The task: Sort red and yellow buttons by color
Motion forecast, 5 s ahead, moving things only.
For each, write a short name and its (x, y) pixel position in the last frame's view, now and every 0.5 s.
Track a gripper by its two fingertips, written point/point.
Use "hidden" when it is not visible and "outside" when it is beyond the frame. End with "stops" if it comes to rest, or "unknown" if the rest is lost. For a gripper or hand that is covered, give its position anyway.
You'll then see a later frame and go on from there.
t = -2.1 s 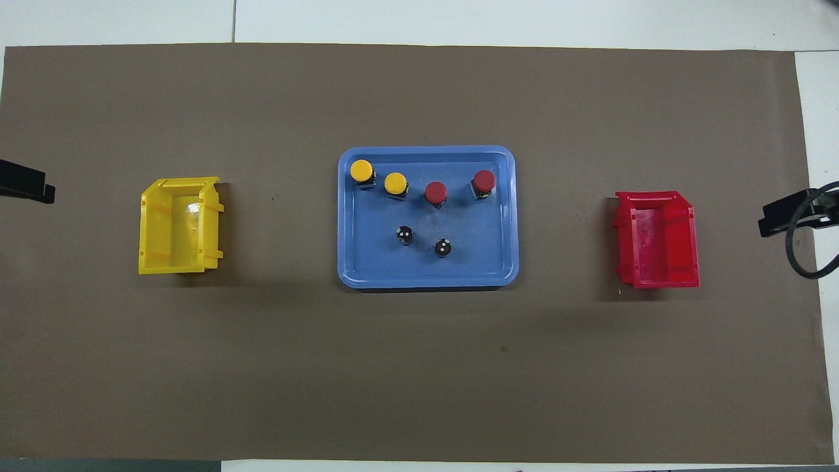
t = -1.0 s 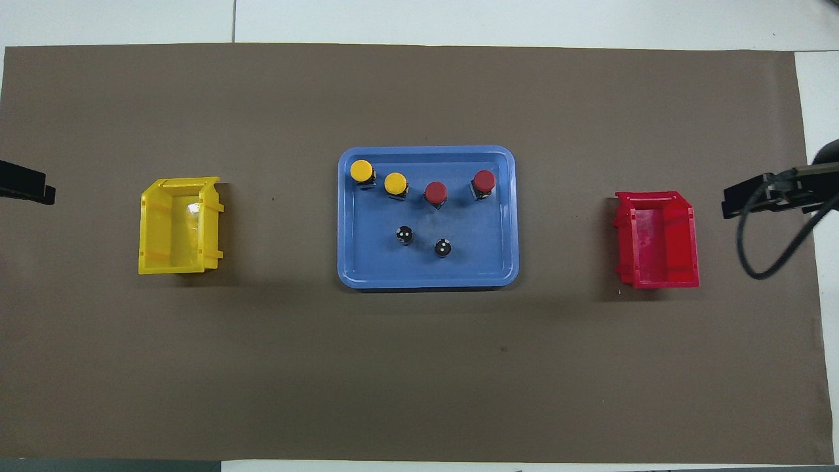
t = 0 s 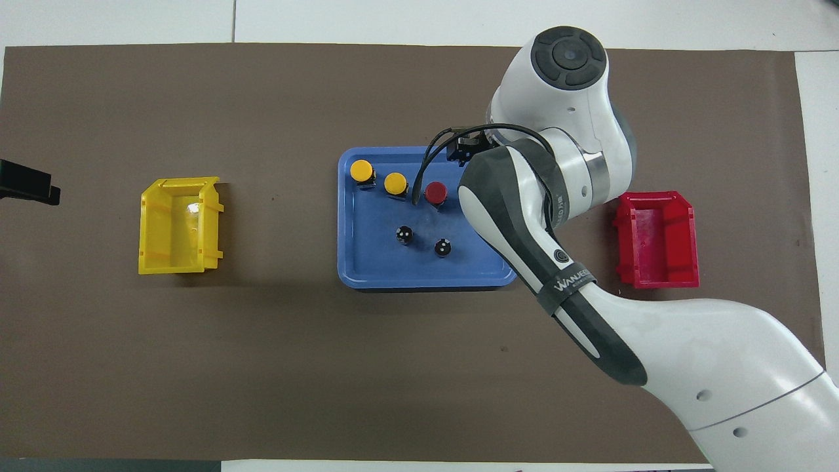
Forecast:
yellow push button: (362, 173) (362, 173) (362, 173) (362, 173) (362, 173) (362, 173) (328, 163) (232, 175) (170, 218) (170, 235) (175, 238)
red push button: hidden hidden hidden hidden hidden (659, 200) (675, 231) (668, 248) (661, 259) (658, 262) (657, 265)
robot's left gripper: (49, 195)/outside (49, 195)/outside (85, 182)/(15, 186) (297, 160)/(239, 169) (369, 167)/(322, 176) (368, 170)/(338, 176) (356, 160)/(334, 165) (228, 164)/(203, 166) (158, 215)/(134, 216) (166, 236)/(143, 237) (180, 237)/(159, 238)
robot's right gripper: (515, 161)/(464, 160) (507, 167)/(462, 167) (503, 175)/(465, 177) (496, 178)/(476, 180) (567, 161)/(544, 165) (691, 196)/(667, 199) (692, 226)/(669, 227) (680, 243)/(658, 244) (674, 252)/(653, 254) (671, 258)/(650, 261) (676, 258)/(648, 262)

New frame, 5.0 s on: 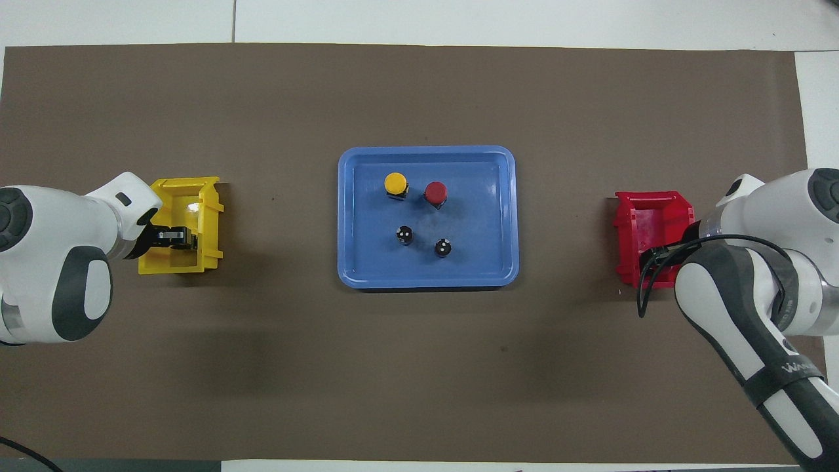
red push button: (435, 194) (435, 194) (435, 194) hidden hidden (435, 194) (435, 194) (435, 194) hidden (663, 193) (661, 213)
robot's left gripper: (180, 237)/(159, 238) (155, 215)/(103, 217) (137, 207)/(124, 207) (203, 190)/(201, 190) (294, 175)/(256, 183) (323, 162)/(278, 172) (325, 162)/(278, 173) (324, 162)/(277, 173) (347, 155)/(302, 169) (418, 173)/(376, 185) (405, 176)/(380, 183)
robot's right gripper: (676, 258)/(648, 263) (691, 243)/(660, 249) (664, 183)/(618, 189) (493, 158)/(446, 158) (460, 159)/(416, 160) (458, 183)/(419, 183) (457, 192)/(423, 192) (450, 192)/(430, 192) (531, 170)/(507, 172) (680, 185)/(657, 189) (678, 207)/(656, 211)

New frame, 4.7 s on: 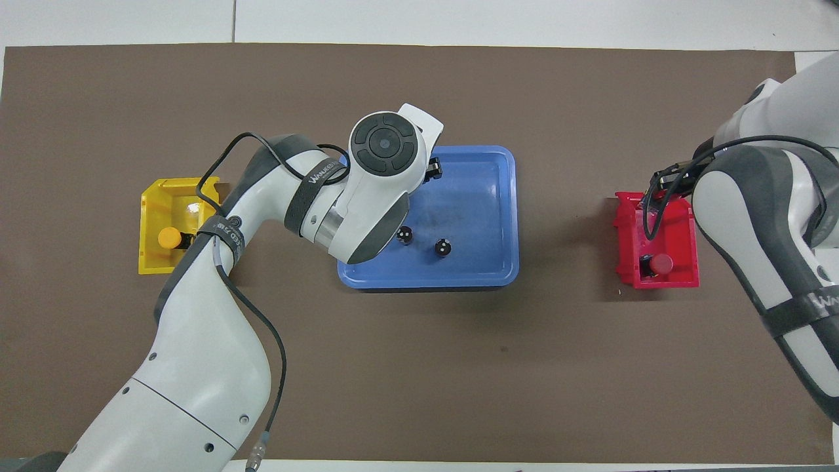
yellow push button: hidden hidden hidden (214, 175) (139, 185) (164, 199) (174, 204) stops
red push button: (662, 201) (661, 219) (659, 225) stops
robot's left gripper: (419, 177)/(377, 188) (402, 178)/(381, 184) (377, 171)/(354, 177) (206, 170)/(177, 173) (145, 171)/(119, 174) (169, 190)/(145, 193) (176, 193)/(154, 199) (187, 189)/(153, 199) (143, 174)/(96, 183) (73, 202)/(1, 218) (46, 229)/outside
robot's right gripper: (679, 193)/(656, 196) (683, 211)/(662, 216) (679, 218)/(658, 223) (672, 223)/(651, 228) (670, 226)/(649, 231) (681, 222)/(647, 229) (700, 210)/(664, 219) (772, 197)/(712, 209) outside/(771, 245) outside/(789, 234) outside/(792, 233)

